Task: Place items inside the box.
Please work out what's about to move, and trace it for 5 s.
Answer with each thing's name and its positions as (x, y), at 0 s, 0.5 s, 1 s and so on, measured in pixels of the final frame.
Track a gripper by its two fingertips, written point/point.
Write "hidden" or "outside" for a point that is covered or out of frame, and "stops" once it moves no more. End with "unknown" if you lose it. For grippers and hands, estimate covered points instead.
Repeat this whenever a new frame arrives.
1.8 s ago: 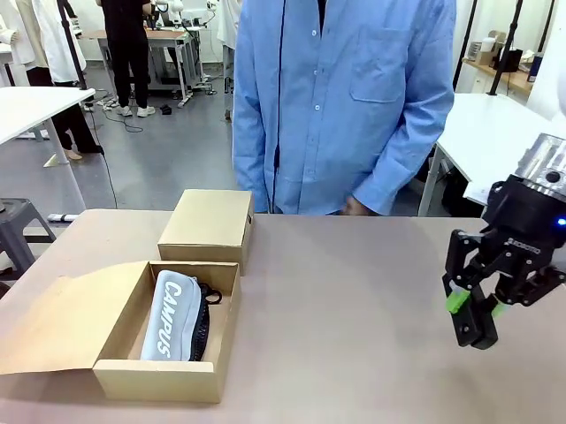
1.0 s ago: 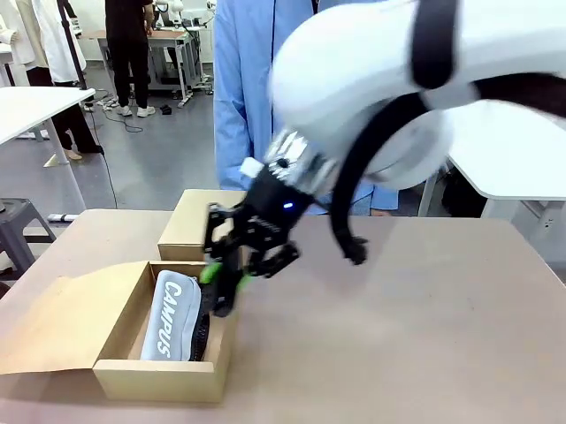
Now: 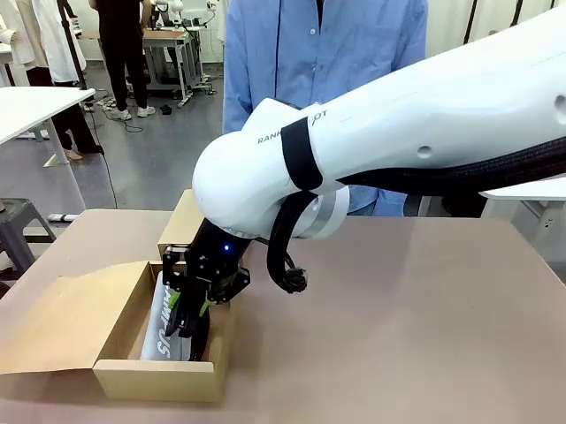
black rectangular device: (187, 310) (204, 330) (217, 346) stops
robot's left gripper: outside outside outside outside outside outside outside outside (14, 172)/(39, 200) (38, 251)/(61, 227) (38, 255)/(57, 226)
robot's right gripper: (207, 316)/(158, 302) (201, 313)/(155, 296) (204, 305)/(153, 282) (310, 248)/(262, 216) (521, 242)/(493, 184) outside (564, 269)/outside stops

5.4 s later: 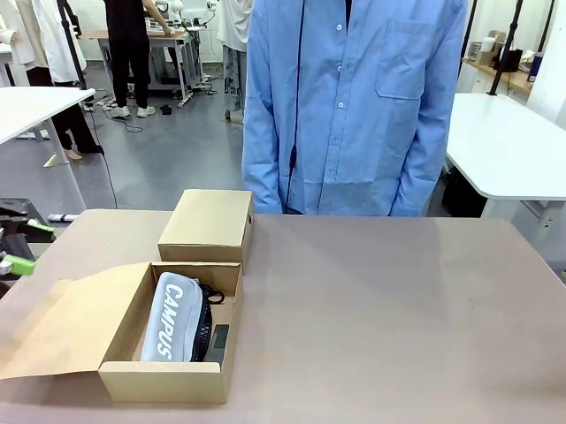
cardboard box with hinged lid: (132, 332) (132, 332) (132, 332) (132, 332) (132, 332) (132, 332) (132, 329) (132, 318) (136, 311) (152, 319) (167, 327)
robot's left gripper: (24, 264)/(44, 230) outside/(8, 270) outside/(29, 281) outside/(9, 296) outside/(31, 306) (15, 344)/(50, 308) (42, 340)/(76, 306) (47, 306)/(79, 272) (61, 267)/(94, 233) (174, 272)/(189, 245) (198, 299)/(207, 271)

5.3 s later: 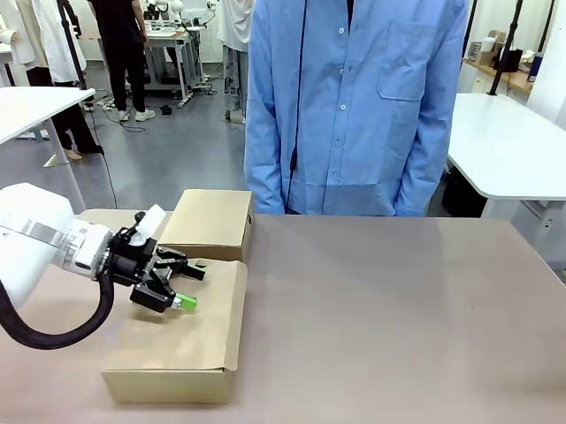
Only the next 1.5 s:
robot's left gripper: (195, 296)/(204, 268) (120, 257)/(141, 234) (65, 225)/(76, 241) (31, 168)/(53, 214)

